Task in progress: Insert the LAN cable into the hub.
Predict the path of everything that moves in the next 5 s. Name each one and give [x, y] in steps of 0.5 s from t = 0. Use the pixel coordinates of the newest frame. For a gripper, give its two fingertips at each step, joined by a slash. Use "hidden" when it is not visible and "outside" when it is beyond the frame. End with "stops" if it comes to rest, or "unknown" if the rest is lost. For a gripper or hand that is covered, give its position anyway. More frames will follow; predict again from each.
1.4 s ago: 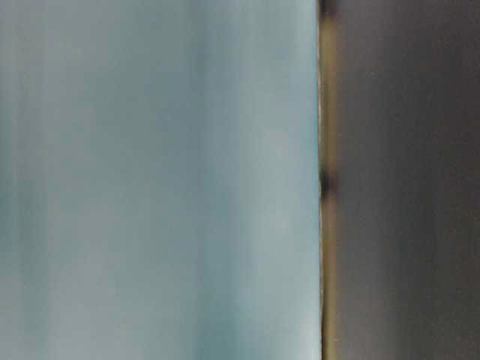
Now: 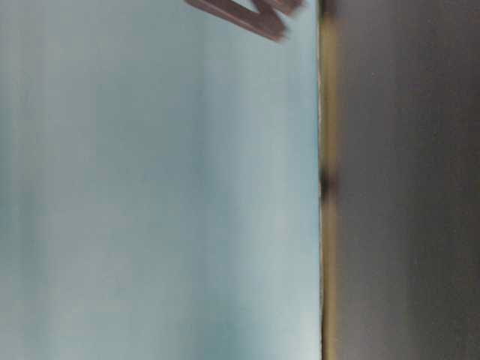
grey USB hub: hidden hidden hidden hidden [421, 315] [417, 313] [420, 314] [423, 316] [408, 304] [411, 299] [430, 291]
blue LAN cable: hidden hidden hidden hidden hidden hidden hidden [443, 99] [435, 109] [437, 110] [451, 109]
left gripper: outside outside [478, 306]/[478, 330] [464, 309]/[468, 329] [438, 314]/[448, 328] [424, 314]/[438, 328] [427, 316]/[442, 332] [430, 318]/[444, 334] [414, 302]/[429, 315] [419, 296]/[433, 311] [434, 285]/[451, 297]
right gripper: [285, 36]/[301, 9] [319, 48]/[340, 20] [353, 60]/[379, 31] [394, 85]/[420, 58] [439, 121]/[463, 97] [478, 148]/[478, 123] [478, 159]/[478, 153] [443, 150]/[448, 147] [429, 173]/[434, 170] [433, 173]/[438, 169] [448, 164]/[454, 160]

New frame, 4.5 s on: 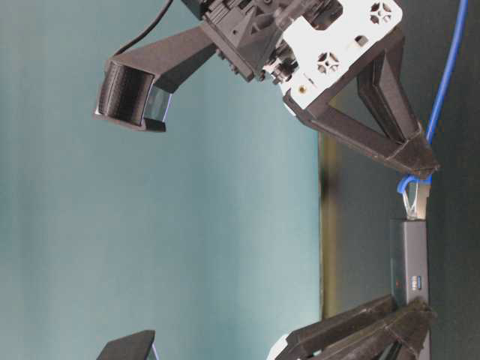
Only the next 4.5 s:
grey USB hub: [411, 299] [430, 291] [450, 282] [461, 276] [465, 278] [467, 278] [469, 279] hidden hidden hidden
blue LAN cable: [437, 110] [451, 109] [466, 112] [470, 169] [471, 179] [472, 181] [474, 182] hidden hidden hidden
left gripper: [419, 296]/[433, 310] [434, 285]/[451, 297] [453, 273]/[472, 285] [468, 265]/[478, 279] [473, 265]/[478, 279] [477, 265]/[478, 279] [477, 268]/[478, 283] [461, 288]/[478, 310] [445, 308]/[478, 336] [432, 324]/[478, 357]
right gripper: [433, 173]/[438, 169] [448, 163]/[454, 160] [467, 156]/[473, 152] [478, 160]/[478, 157] [478, 168]/[478, 164] [478, 173]/[478, 169] [478, 174]/[478, 170] [465, 160]/[478, 158] [453, 147]/[478, 145] [443, 136]/[478, 135]

